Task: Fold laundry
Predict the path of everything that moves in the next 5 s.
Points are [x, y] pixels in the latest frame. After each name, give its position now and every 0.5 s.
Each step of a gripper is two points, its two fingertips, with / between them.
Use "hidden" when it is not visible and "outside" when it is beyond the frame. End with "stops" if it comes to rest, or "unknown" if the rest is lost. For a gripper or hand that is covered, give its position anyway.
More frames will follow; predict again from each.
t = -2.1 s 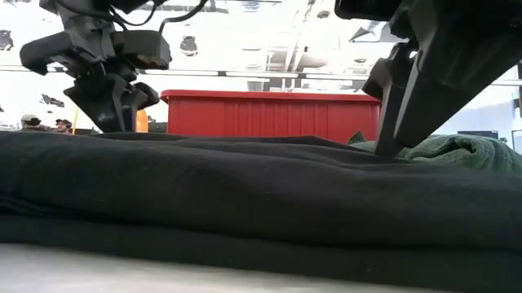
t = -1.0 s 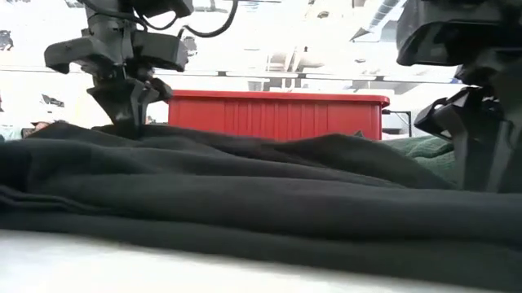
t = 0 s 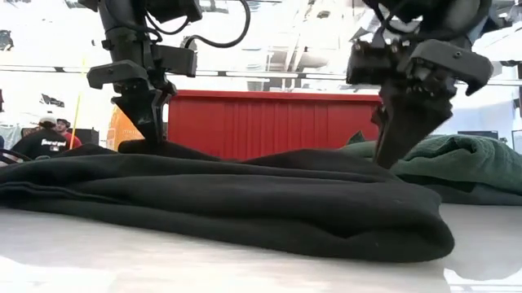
black garment: [228, 198] [239, 201] [276, 209] [287, 217] [273, 221] [153, 196] [139, 192] [132, 192] [128, 189] [159, 184] [159, 185]
left gripper: [154, 145]/[161, 145] [158, 145]/[165, 146] [165, 132]/[173, 132] [149, 102]/[156, 100] [88, 202]/[99, 199] [100, 152]/[109, 148] [142, 119]/[150, 114] [110, 168]/[122, 162] [45, 199]/[57, 194] outside outside
right gripper: [376, 166]/[383, 170] [401, 186]/[410, 190] [448, 194]/[460, 197] [501, 184]/[515, 188] [512, 167]/[520, 173] [295, 141]/[300, 146] [258, 159]/[263, 165] [259, 151]/[264, 155] [252, 168]/[259, 173] [273, 151]/[278, 155] [301, 165]/[306, 169]

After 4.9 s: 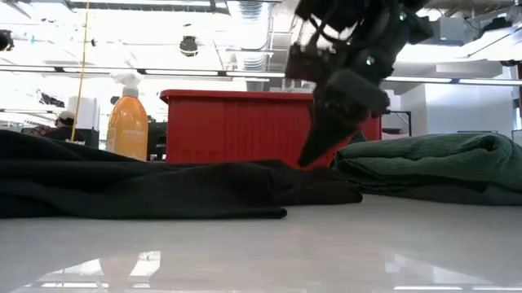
right gripper: [299, 163]/[303, 167] [307, 169]/[314, 176] [307, 166]/[315, 179] [308, 175]/[314, 179] [307, 165]/[313, 168] [322, 132]/[328, 136] [326, 140]/[335, 152] [319, 156]/[330, 172] [316, 153]/[327, 167] [311, 166]/[319, 172] [319, 138]/[325, 143]

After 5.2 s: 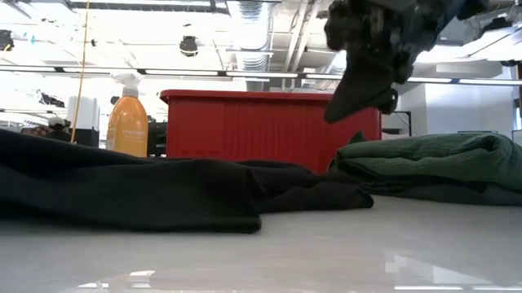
black garment: [159, 189] [159, 190] [159, 188] [165, 187] [182, 186] [198, 194] [214, 211] [216, 212] [216, 212] [216, 212] [220, 208]
right gripper: [325, 118]/[330, 123] [312, 151]/[325, 166] [310, 166]/[319, 176] [319, 164]/[326, 170] [359, 137]/[367, 142] [396, 130]/[406, 137] [414, 137]/[426, 144] [414, 138]/[425, 145] [414, 139]/[425, 145] [415, 139]/[426, 146] [421, 140]/[433, 147]

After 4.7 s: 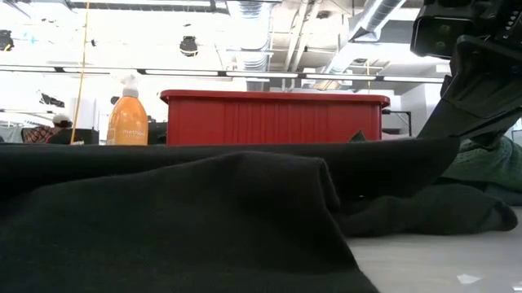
black garment: [216, 212] [223, 205] [224, 209] [218, 212] [211, 210] [208, 199] [204, 189] [215, 194] [227, 202] [227, 207] [193, 204]
left gripper: outside outside outside outside outside outside outside outside outside [18, 196]/[28, 192] [68, 169]/[78, 166]
right gripper: [415, 139]/[427, 146] [427, 140]/[439, 148] [388, 103]/[396, 110] [326, 124]/[335, 132] [273, 158]/[283, 166] [264, 142]/[273, 149] [254, 126]/[264, 131] [276, 142]/[286, 147] [302, 163]/[313, 168] [318, 179]/[329, 184] [305, 179]/[316, 184]

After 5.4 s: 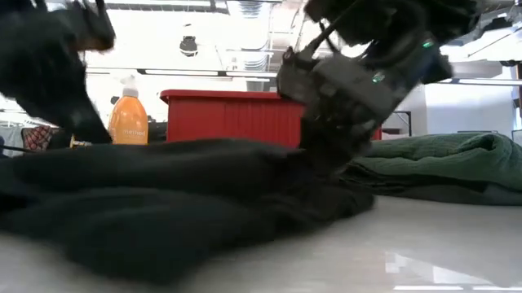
black garment: [167, 202] [181, 200] [182, 201] [190, 202] [205, 202] [205, 202] [200, 202] [203, 199] stops
left gripper: [104, 150]/[114, 146] [129, 160]/[137, 156] [179, 164]/[187, 161] [203, 185]/[211, 182] [209, 186]/[218, 184] [213, 185]/[221, 182] stops
right gripper: [295, 179]/[306, 185] [323, 151]/[332, 157] [332, 165]/[342, 172] [346, 181]/[358, 187] [368, 182]/[385, 192] [377, 155]/[391, 165] [356, 154]/[367, 163] [413, 157]/[431, 168] [355, 146]/[372, 159] [296, 126]/[310, 140] [302, 92]/[315, 104]

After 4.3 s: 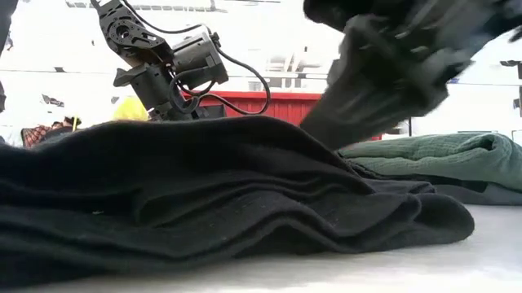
black garment: [204, 198] [205, 200] [207, 202] [207, 205] [205, 211] [207, 213] [202, 212] [197, 212] [193, 207] stops
left gripper: [214, 184]/[223, 181] [215, 184]/[223, 181] [216, 184]/[224, 181] [216, 184]/[224, 181] [216, 184]/[224, 181] [214, 180]/[222, 178] [204, 162]/[212, 159] [194, 144]/[201, 140] stops
right gripper: [294, 140]/[308, 154] [299, 106]/[313, 118] [305, 72]/[318, 82] [283, 67]/[297, 77] [189, 130]/[210, 147] [263, 34]/[286, 57] [321, 89]/[376, 122] [380, 144]/[466, 187] [355, 176]/[418, 229] [379, 164]/[458, 222] [352, 149]/[400, 190]

